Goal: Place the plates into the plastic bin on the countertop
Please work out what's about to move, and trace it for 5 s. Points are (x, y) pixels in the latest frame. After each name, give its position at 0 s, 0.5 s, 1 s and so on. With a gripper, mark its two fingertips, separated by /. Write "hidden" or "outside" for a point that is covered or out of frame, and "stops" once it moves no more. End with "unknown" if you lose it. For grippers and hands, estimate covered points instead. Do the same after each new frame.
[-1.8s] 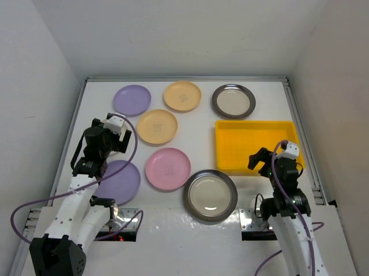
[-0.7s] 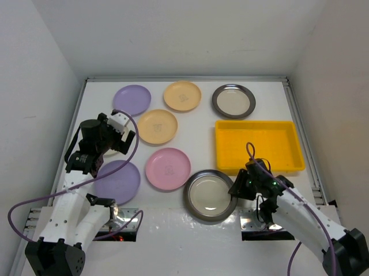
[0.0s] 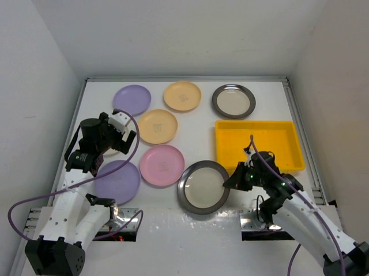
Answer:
silver-rimmed plate: (204, 187) (242, 142) (249, 141) (251, 146) stops
silver-rimmed plate: (234, 101) (234, 101) (234, 101) (234, 101) (233, 101) (229, 98) (239, 92) (249, 116) (252, 143) stops
robot's left gripper: (115, 126)/(133, 138) (115, 123)/(133, 136) (117, 123)/(134, 136) (119, 113)/(136, 125) (118, 98)/(136, 108) (123, 94)/(140, 104) (125, 94)/(142, 104) (124, 105)/(141, 117) (124, 110)/(142, 122) (133, 114)/(145, 122) (133, 127)/(140, 129)
robot's right gripper: (224, 184)/(224, 184) (251, 142)/(251, 143) (268, 148)/(268, 149) (267, 141)/(279, 153) (260, 89)/(271, 95) (247, 105)/(248, 106) (250, 94)/(251, 95) (269, 128)/(269, 129) (268, 150)/(269, 153) (272, 141)/(286, 154) (263, 126)/(280, 134)

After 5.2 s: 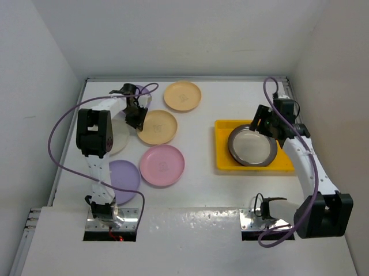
orange plate: (157, 127) (171, 129) (189, 122) (204, 130) (249, 143) (251, 145) (251, 145) (251, 145) (251, 145) hidden hidden
pink plate: (162, 165) (164, 174) (164, 174) (164, 174) (164, 174) (164, 174) (164, 174) (184, 146) (220, 123) (236, 133) (252, 143)
robot's left gripper: (139, 129)/(143, 130) (155, 114)/(155, 114) (176, 107)/(176, 107) (171, 103)/(181, 113) (152, 98)/(165, 108) (142, 96)/(157, 106) (103, 112)/(122, 119) (94, 120)/(114, 126) (113, 104)/(131, 113) (125, 104)/(141, 114) (125, 104)/(141, 114)
robot's right gripper: (251, 126)/(264, 130) (209, 118)/(223, 117) (206, 112)/(216, 112) (217, 120)/(218, 120) (268, 153)/(269, 154) (263, 148)/(278, 156) (184, 143)/(196, 137) (183, 161)/(183, 160) (267, 133)/(268, 133) (271, 152)/(271, 152) (277, 150)/(278, 151)

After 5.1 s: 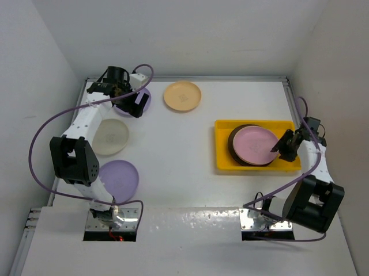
orange plate: (182, 95) (182, 95) (182, 95) (183, 100) (184, 112) (186, 123) (188, 125) (234, 137) (256, 143) stops
robot's left gripper: (126, 105)/(142, 114) (127, 105)/(142, 114) (157, 96)/(171, 100) (171, 99)/(171, 99) (169, 90)/(169, 90) (175, 106)/(175, 106) (177, 105)/(180, 108) (160, 97)/(173, 106) (157, 100)/(171, 109) (115, 91)/(133, 96) (46, 120)/(69, 114)
robot's right gripper: (273, 151)/(280, 156) (265, 134)/(281, 140) (250, 115)/(266, 120) (250, 118)/(266, 121) (218, 118)/(231, 117) (208, 116)/(215, 115) (210, 122)/(210, 122) (272, 137)/(272, 138) (272, 151)/(280, 157) (230, 122)/(246, 123) (131, 173)/(141, 168)

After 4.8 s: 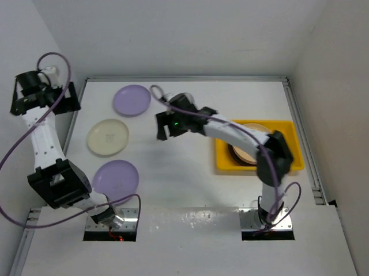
purple plate: (115, 182) (110, 184) (193, 140) (245, 132) (255, 143) (255, 143) (255, 143) (255, 143) (255, 143) (255, 143) hidden
cream plate: (108, 137) (108, 137) (108, 137) (108, 137) (108, 137) (108, 137) (130, 136) (157, 124) (172, 121) (205, 108) (226, 122)
robot's left gripper: (59, 109)/(81, 105) (49, 120)/(72, 114) (58, 119)/(79, 114) (70, 117)/(89, 113) (70, 117)/(90, 113) (81, 141)/(98, 136) (110, 133)/(110, 133) (144, 109)/(144, 109) (149, 113)/(149, 113) (134, 105)/(147, 112) (125, 105)/(139, 110)
robot's right gripper: (159, 137)/(172, 132) (133, 178)/(134, 178) (188, 127)/(188, 127) (276, 150)/(276, 151) (272, 147)/(283, 154) (255, 127)/(273, 130) (214, 127)/(228, 124) (176, 125)/(188, 120) (186, 123)/(186, 123) (237, 110)/(237, 110) (274, 149)/(276, 151)

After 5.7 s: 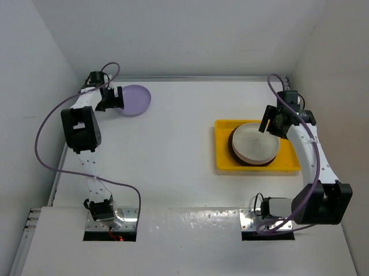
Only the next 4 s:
purple plate: (132, 100) (139, 104) (157, 115) (174, 120) (207, 115) (255, 132) (256, 141) stops
robot's left gripper: (107, 110)/(124, 108) (123, 106)/(123, 106) (149, 97)/(149, 97) (156, 106)/(156, 106) (147, 101)/(159, 110) (134, 99)/(147, 106) (133, 99)/(146, 105) (129, 104)/(142, 111) (123, 139)/(137, 147)
robot's right gripper: (265, 131)/(283, 136) (252, 117)/(271, 118) (197, 114)/(212, 109) (190, 115)/(196, 113) (215, 113)/(215, 113) (279, 146)/(279, 146) (272, 145)/(287, 153) (283, 139)/(304, 154) (274, 168)/(290, 187)

